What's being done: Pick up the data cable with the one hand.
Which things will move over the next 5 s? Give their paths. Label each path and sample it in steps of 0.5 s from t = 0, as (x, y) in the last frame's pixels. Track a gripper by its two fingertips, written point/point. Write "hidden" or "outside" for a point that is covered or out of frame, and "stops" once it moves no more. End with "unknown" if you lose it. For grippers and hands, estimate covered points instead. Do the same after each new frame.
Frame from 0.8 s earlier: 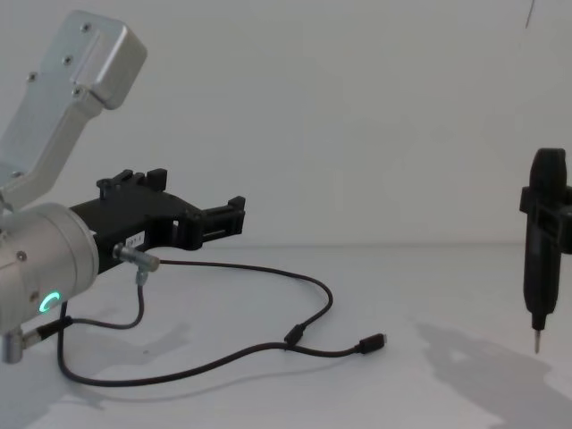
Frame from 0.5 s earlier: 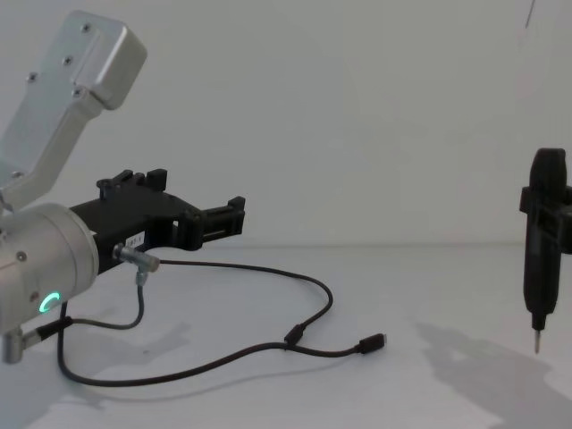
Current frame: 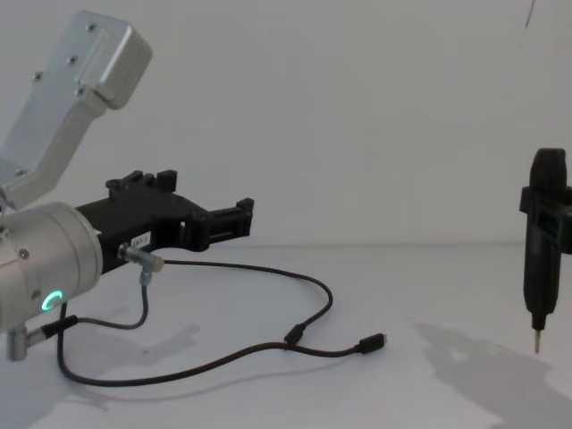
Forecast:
black data cable: (218, 319) (218, 319) (218, 319) (218, 319) (218, 319) (218, 319) (218, 319) (219, 320) (221, 318) (223, 316) (230, 307)
black tester pen: (543, 243) (543, 243) (543, 243) (543, 243) (543, 243) (543, 243) (543, 243) (543, 243) (543, 243) (543, 243) (538, 232)
robot's left gripper: (176, 173)/(249, 203) (213, 187)/(280, 220) (250, 231)/(306, 270) (262, 289)/(307, 336) (257, 308)/(300, 357) (255, 322)/(299, 373) (263, 336)/(298, 378) (275, 357)/(291, 376) (278, 371)/(280, 375) (269, 340)/(272, 343) (274, 302)/(277, 306)
robot's right gripper: (524, 201)/(547, 198) (524, 201)/(547, 198) (524, 201)/(547, 198) (524, 201)/(547, 198) (524, 201)/(547, 198) (524, 201)/(547, 198) (524, 201)/(547, 198) (524, 201)/(547, 198) (524, 201)/(547, 198) (524, 201)/(547, 198) (519, 190)/(542, 187)

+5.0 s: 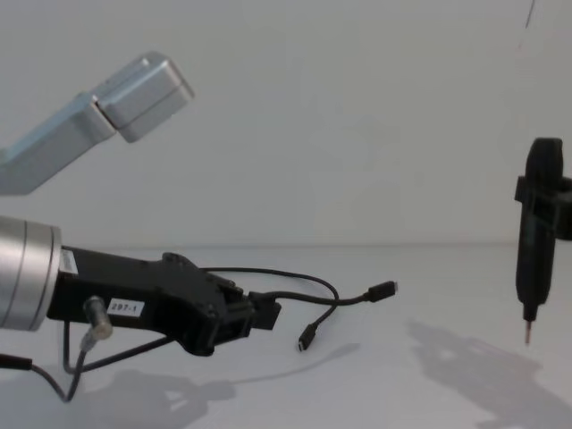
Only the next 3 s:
black tester pen: (538, 232) (500, 179) (468, 149) (454, 136) (446, 143) (444, 154) (444, 166)
robot's left gripper: (274, 302)/(277, 306) (277, 290)/(280, 294) (278, 286)/(281, 290) stops
robot's right gripper: (519, 190)/(542, 187) (484, 132)/(507, 135) (453, 100)/(475, 105) (444, 91)/(465, 97) (438, 100)/(459, 105) (435, 121)/(456, 126) (436, 129)/(457, 133)

